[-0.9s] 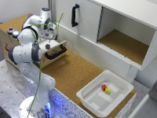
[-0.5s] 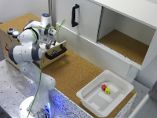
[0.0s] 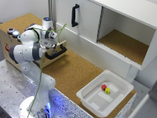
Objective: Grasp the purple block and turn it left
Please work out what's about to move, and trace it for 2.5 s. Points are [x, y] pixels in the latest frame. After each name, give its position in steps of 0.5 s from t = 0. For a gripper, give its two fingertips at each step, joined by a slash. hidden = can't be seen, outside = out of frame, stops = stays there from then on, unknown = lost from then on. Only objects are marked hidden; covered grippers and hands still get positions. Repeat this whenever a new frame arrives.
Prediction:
gripper: [52, 46]/[44, 44] [53, 46]/[45, 44] [51, 45]/[46, 43] [51, 42]/[48, 42] [50, 40]/[47, 40] [49, 41]/[47, 42]

